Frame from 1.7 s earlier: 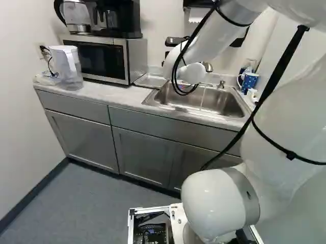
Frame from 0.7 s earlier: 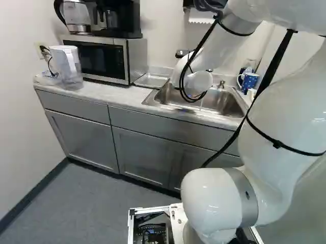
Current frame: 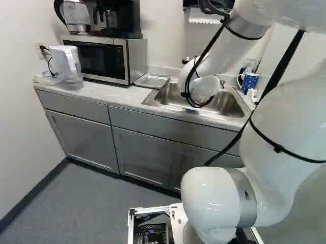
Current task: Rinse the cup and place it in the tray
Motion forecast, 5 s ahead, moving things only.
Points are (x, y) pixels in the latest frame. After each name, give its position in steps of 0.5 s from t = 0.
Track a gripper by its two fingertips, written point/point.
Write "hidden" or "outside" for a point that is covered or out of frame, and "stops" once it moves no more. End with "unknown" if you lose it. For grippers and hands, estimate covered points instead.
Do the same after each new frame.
black cup: (187, 87) (193, 89) (198, 92) (203, 94) stops
robot gripper: (182, 83)/(194, 84) (188, 85)/(199, 87) (193, 87)/(204, 89) (198, 89)/(209, 90) stops

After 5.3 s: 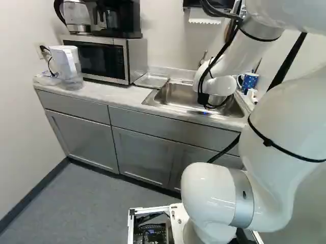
black cup: (204, 94) (204, 94) (204, 94) (204, 94) (204, 94) (204, 94) (200, 93) (194, 91) (190, 88) (188, 83) (187, 80)
robot gripper: (199, 89)/(210, 91) (199, 89)/(210, 91) (199, 89)/(210, 91) (199, 89)/(210, 91) (199, 89)/(210, 91) (199, 89)/(210, 91) (195, 88)/(207, 90) (189, 86)/(201, 88) (184, 83)/(196, 85) (183, 78)/(194, 80) (182, 75)/(194, 77)

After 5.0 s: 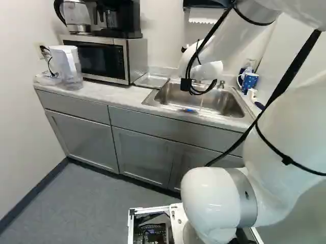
black cup: (187, 80) (187, 78) (187, 76) (186, 76) (186, 75) (185, 75) (184, 74) stops
robot gripper: (182, 75)/(194, 77) (181, 73)/(194, 74) (181, 71)/(194, 73) (182, 70)/(194, 74) (184, 69)/(193, 77) (184, 68)/(191, 78) (185, 67)/(190, 78) (186, 67)/(189, 78) (187, 67)/(188, 78) stops

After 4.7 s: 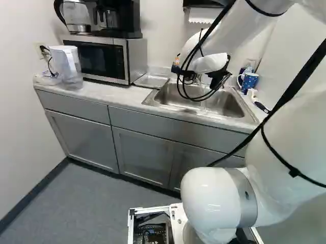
robot gripper: (188, 67)/(186, 78) (188, 67)/(186, 78) (187, 67)/(187, 78) (187, 67)/(188, 78) (186, 67)/(189, 78) (185, 67)/(190, 78) (184, 68)/(192, 77) (182, 69)/(193, 75) (182, 70)/(193, 73) (181, 70)/(193, 72) (176, 69)/(188, 70)

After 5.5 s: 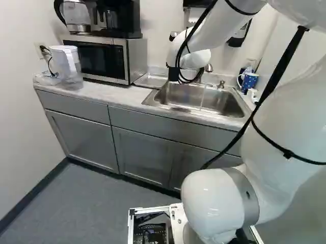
black cup: (174, 70) (166, 70) (158, 70) (155, 73) stops
robot gripper: (169, 66)/(180, 67) (160, 66)/(172, 67) (153, 66)/(164, 67) (150, 70)/(161, 71) (147, 70)/(164, 71) (146, 68)/(166, 70) (146, 63)/(166, 65) (147, 58)/(168, 60) (152, 53)/(173, 55) (158, 50)/(179, 52) (165, 47)/(187, 50)

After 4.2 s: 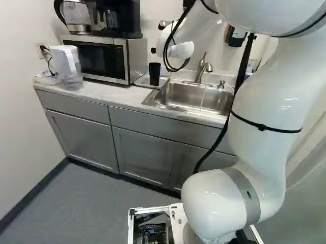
robot gripper: (154, 51)/(175, 53) (161, 49)/(182, 51) (168, 46)/(190, 49) (175, 45)/(197, 48) (181, 45)/(202, 48) (184, 44)/(205, 47) (185, 44)/(207, 47) (185, 45)/(207, 48) (185, 47)/(207, 50) stops

